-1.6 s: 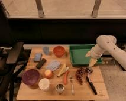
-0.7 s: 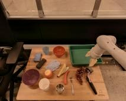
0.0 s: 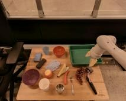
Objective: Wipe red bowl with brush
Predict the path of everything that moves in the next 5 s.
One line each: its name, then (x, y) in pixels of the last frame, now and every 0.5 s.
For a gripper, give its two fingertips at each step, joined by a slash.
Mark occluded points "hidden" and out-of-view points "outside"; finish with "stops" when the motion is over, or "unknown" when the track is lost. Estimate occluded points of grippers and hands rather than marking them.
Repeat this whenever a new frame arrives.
black-handled dish brush: (90, 80) (90, 80) (90, 80) (90, 80) (90, 80) (90, 80) (90, 80) (90, 80) (90, 80) (89, 80) (93, 77)
bunch of purple grapes: (80, 75) (80, 75) (80, 75) (80, 75) (80, 75) (80, 75) (80, 75) (80, 75) (80, 75) (77, 76) (75, 77)
robot's right gripper: (90, 66)/(86, 56) (90, 69)/(89, 59) (92, 73)/(92, 63) (93, 73)/(94, 63) (94, 76)/(96, 66) (94, 82)/(96, 72) (92, 86)/(94, 76) (89, 88)/(91, 78) (88, 87)/(89, 81) (89, 84)/(89, 83) (94, 80)/(95, 79)

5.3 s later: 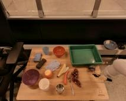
black-handled dish brush: (99, 74) (107, 69) (112, 65) (110, 62) (96, 60) (89, 58) (89, 57) (81, 52) (72, 49) (66, 49) (66, 49)
robot's right gripper: (100, 76)/(100, 75) (108, 70)/(109, 70) (117, 68)/(117, 67) (113, 63)/(114, 62) (97, 60)/(97, 59) (90, 60)/(90, 59) (91, 59)/(91, 59) (83, 52)/(83, 51) (73, 50)/(73, 49) (67, 50)/(67, 49) (67, 50)/(67, 49)

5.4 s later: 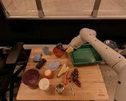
black-handled dish brush: (65, 48) (65, 49) (65, 51) (65, 51) (65, 51) (64, 50) (65, 51) (67, 50) (65, 49) (62, 50) (63, 51)
red bowl: (59, 51) (59, 51) (59, 51) (59, 51) (59, 51) (59, 51) (58, 52) (58, 52) (58, 51) (57, 51) (56, 51)
robot's right gripper: (67, 50)/(67, 49) (67, 50)/(67, 50) (66, 52)/(67, 51) (67, 53)/(67, 52) (67, 53)/(67, 52) (65, 51)/(65, 50) (64, 53)/(64, 52) (69, 51)/(69, 51) (65, 50)/(66, 49) (62, 52)/(62, 51) (66, 51)/(66, 51)

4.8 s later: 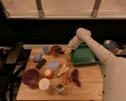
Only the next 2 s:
black-handled dish brush: (64, 51) (62, 50) (60, 49) (63, 51) (63, 49)
robot's right gripper: (65, 52)/(65, 52) (64, 50)/(64, 49) (61, 50)/(61, 50) (64, 52)/(64, 52) (64, 49)/(64, 49)

